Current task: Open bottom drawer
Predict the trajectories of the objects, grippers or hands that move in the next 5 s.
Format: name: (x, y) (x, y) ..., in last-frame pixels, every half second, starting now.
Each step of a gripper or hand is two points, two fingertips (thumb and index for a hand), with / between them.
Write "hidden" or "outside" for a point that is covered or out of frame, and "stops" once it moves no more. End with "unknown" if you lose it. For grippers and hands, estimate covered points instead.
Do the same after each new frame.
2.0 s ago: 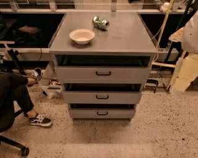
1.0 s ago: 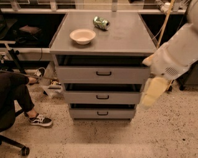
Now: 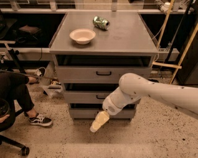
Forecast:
robot gripper with yellow fingers: (93, 131)/(104, 100) (93, 128)/(104, 100) (94, 129)/(105, 101) (108, 136)/(114, 105) (117, 133)/(121, 102) (123, 125)/(127, 96) (129, 117)/(133, 89) (131, 119)/(134, 93) (134, 126)/(137, 102) (139, 131)/(143, 108) (144, 136)/(148, 113)

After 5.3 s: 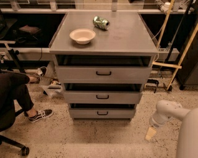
robot gripper with yellow fingers: (147, 140)/(152, 117) (131, 138)/(133, 115) (121, 136)/(123, 112) (116, 133)/(119, 110) (115, 130)/(120, 109) (114, 129)/(120, 108) (112, 127)/(118, 107) (111, 123)/(118, 106) (110, 121)/(118, 106) (110, 118)/(116, 107) (111, 116)/(114, 109)

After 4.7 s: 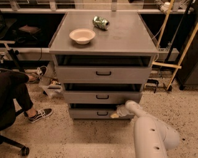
gray drawer with black handle: (102, 111) (102, 112) (102, 113) (102, 113) (102, 114) (102, 115) (102, 116) (102, 116) (102, 117) stops
robot gripper with yellow fingers: (111, 117)/(115, 109) (112, 115)/(114, 109) (112, 116)/(114, 110) (111, 116)/(114, 111) (113, 118)/(114, 113) (113, 120)/(115, 115) (114, 122)/(115, 118) (114, 122)/(115, 118) (114, 123)/(116, 119) (114, 125)/(116, 120) (115, 126)/(116, 121)
human hand: outside (0, 123)/(8, 125) outside outside outside outside (10, 97)/(23, 98) (0, 114)/(6, 116) outside outside outside

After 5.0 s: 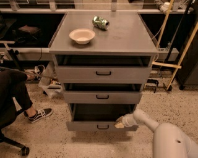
gray drawer with black handle: (102, 118) (102, 119) (102, 119) (102, 120) (102, 120) (102, 121) (102, 121) (102, 122) (102, 123) stops
robot gripper with yellow fingers: (115, 126)/(116, 121) (115, 128)/(117, 123) (116, 129)/(117, 124) (115, 129)/(117, 124) (116, 130)/(117, 125) (116, 131)/(118, 126) (116, 131)/(118, 126) (117, 134)/(118, 129) (117, 135)/(118, 130) (117, 137)/(119, 131) (117, 138)/(119, 132)

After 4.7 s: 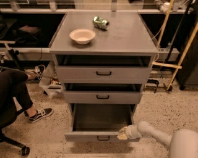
robot gripper with yellow fingers: (117, 137)/(119, 132) (117, 138)/(119, 133) (117, 139)/(119, 134) (118, 141)/(119, 135) stops

